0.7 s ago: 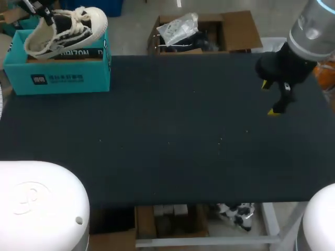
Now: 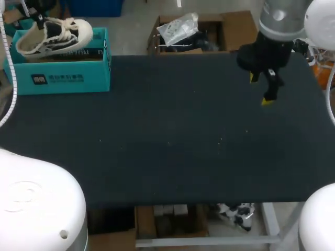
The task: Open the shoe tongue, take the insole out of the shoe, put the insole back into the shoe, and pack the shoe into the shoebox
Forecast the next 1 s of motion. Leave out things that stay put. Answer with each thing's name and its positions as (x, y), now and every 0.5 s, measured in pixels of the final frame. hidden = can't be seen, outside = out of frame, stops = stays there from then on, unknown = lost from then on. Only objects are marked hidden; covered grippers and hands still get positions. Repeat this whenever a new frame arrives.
black and cream sneaker: (54, 38) (60, 55) (65, 60)
robot's left gripper: (49, 24) (59, 47) (64, 53)

